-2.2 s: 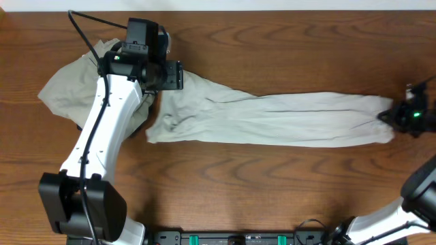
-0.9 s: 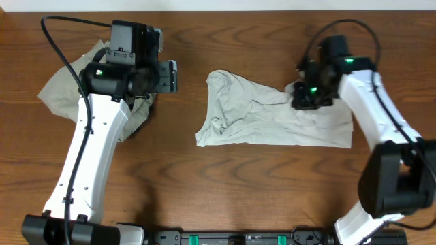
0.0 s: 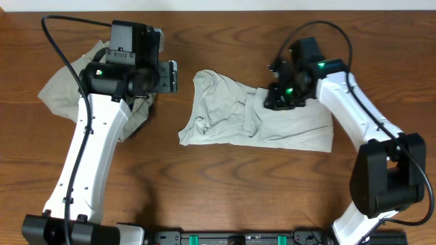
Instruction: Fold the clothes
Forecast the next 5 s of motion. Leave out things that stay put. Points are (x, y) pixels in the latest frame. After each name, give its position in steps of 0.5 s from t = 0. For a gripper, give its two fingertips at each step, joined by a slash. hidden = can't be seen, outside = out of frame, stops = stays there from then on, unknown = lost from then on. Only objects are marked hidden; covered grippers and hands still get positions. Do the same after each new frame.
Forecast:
light grey shirt: (253, 118) (253, 118) (253, 118) (253, 118) (253, 118) (256, 118) (255, 121) (250, 123) (243, 125) (255, 127) (260, 127)
robot's left gripper: (150, 73)/(176, 74) (150, 83)/(175, 84) (161, 104)/(184, 103) (186, 107)/(209, 107) (187, 110)/(208, 110) (205, 119)/(219, 120) (212, 127)/(213, 127) (188, 96)/(188, 96) (245, 116)/(246, 117) (277, 127)/(278, 128) (279, 130)/(280, 131)
robot's right gripper: (266, 105)/(269, 105) (261, 121)/(263, 121) (234, 112)/(237, 112) (313, 98)/(318, 100) (320, 110)/(324, 111) stops

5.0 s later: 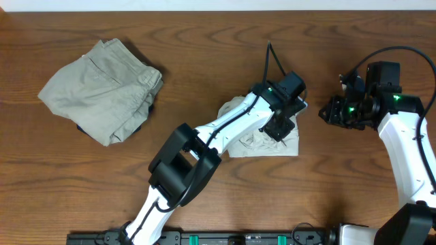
light grey shirt: (260, 127) (258, 128) (262, 126) (265, 125) (269, 127) stops
robot's left gripper: (279, 130)/(280, 131) (276, 133)/(276, 134) (281, 123)/(281, 123) (291, 119)/(292, 120) (291, 121)/(292, 123) (294, 129)/(300, 135) (280, 125)/(302, 149) (249, 115)/(259, 121) (240, 134)/(261, 143) (262, 127)/(263, 127) (291, 112)/(292, 113)
robot's right gripper: (320, 112)/(324, 114) (305, 120)/(305, 120) (283, 128)/(283, 128) (279, 127)/(279, 127) (287, 128)/(295, 132) (318, 118)/(327, 123) (319, 120)/(328, 125) (333, 118)/(337, 120) (348, 101)/(355, 105) stops

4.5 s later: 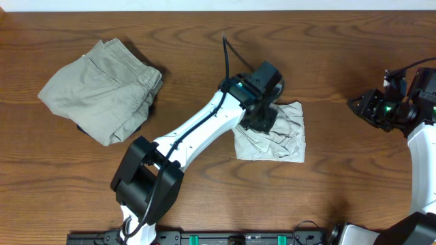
light grey shirt: (270, 131) (271, 130) (271, 128) (271, 127) (276, 123) (285, 117) stops
robot's left gripper: (265, 123)/(265, 124) (292, 113)/(293, 114) (281, 102)/(300, 117) (231, 85)/(251, 94) (235, 131)/(243, 135) (236, 133)/(244, 137) (234, 128)/(249, 136) (238, 120)/(254, 130) stops
robot's right gripper: (348, 101)/(354, 106) (348, 103)/(354, 107) (335, 106)/(344, 111) (294, 111)/(304, 113) (290, 112)/(291, 113) (310, 74)/(325, 76) (298, 105)/(311, 107) (284, 130)/(300, 129) (293, 140)/(293, 140) (320, 138)/(322, 138) (304, 127)/(315, 128)

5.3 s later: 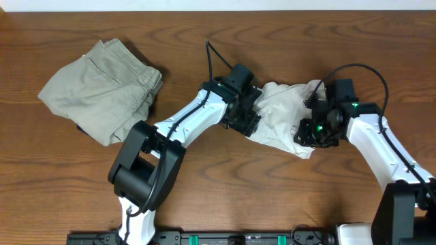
light grey shirt: (287, 117) (289, 118) (293, 121) (294, 122) (298, 122) (302, 122) (304, 121) (303, 121) (308, 119) stops
robot's left gripper: (240, 120)/(257, 129) (240, 120)/(257, 129) (241, 122)/(258, 132) (252, 131)/(268, 140) (254, 139)/(268, 148) (254, 139)/(268, 149) (252, 136)/(268, 146) (259, 126)/(274, 137) (255, 128)/(271, 139) (253, 130)/(268, 141) (258, 118)/(275, 130)
robot's right gripper: (294, 139)/(301, 140) (311, 146)/(311, 146) (314, 139)/(323, 140) (302, 126)/(308, 128) (304, 121)/(304, 121) (320, 104)/(325, 106) (315, 122)/(323, 125) (306, 125)/(307, 126) (323, 107)/(323, 107) (338, 113)/(342, 114) (326, 118)/(337, 122)

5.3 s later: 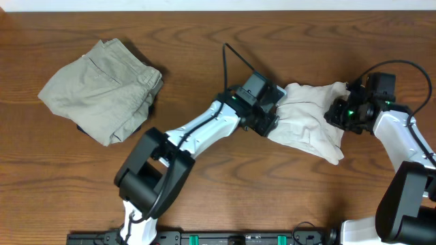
robot's left gripper: (267, 118)/(278, 126) (271, 128)/(281, 136) (271, 129)/(280, 136) (269, 132)/(277, 138) (269, 133)/(276, 139) (268, 132)/(277, 139) (251, 106)/(275, 116) (260, 101)/(281, 105) (261, 110)/(281, 111) (280, 111)/(298, 113) (294, 115)/(297, 115)
robot's right gripper: (325, 115)/(327, 116) (339, 115)/(339, 115) (336, 109)/(346, 114) (329, 100)/(337, 105) (329, 86)/(329, 86) (339, 83)/(344, 89) (361, 86)/(366, 94) (343, 109)/(343, 109) (313, 123)/(313, 123) (312, 127)/(312, 127) (312, 127)/(312, 127)

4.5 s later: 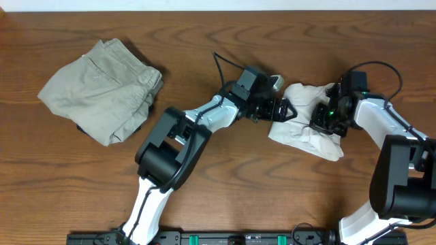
light grey shirt: (311, 120) (310, 123) (290, 117) (206, 52) (151, 66) (107, 77) stops
robot's left gripper: (280, 111)/(298, 113) (294, 115)/(297, 115) (278, 113)/(279, 113) (185, 41)/(186, 41) (76, 80)/(82, 75) (46, 110)/(70, 88) (102, 75)/(144, 89) (100, 95)/(146, 107) stops
robot's right gripper: (312, 127)/(312, 127) (312, 127)/(312, 127) (340, 115)/(341, 115) (346, 110)/(347, 111) (346, 112)/(346, 112) (342, 111)/(342, 111) (332, 84)/(333, 84) (312, 106)/(346, 96) (307, 119)/(338, 111) (331, 126)/(373, 121) (321, 157)/(362, 152)

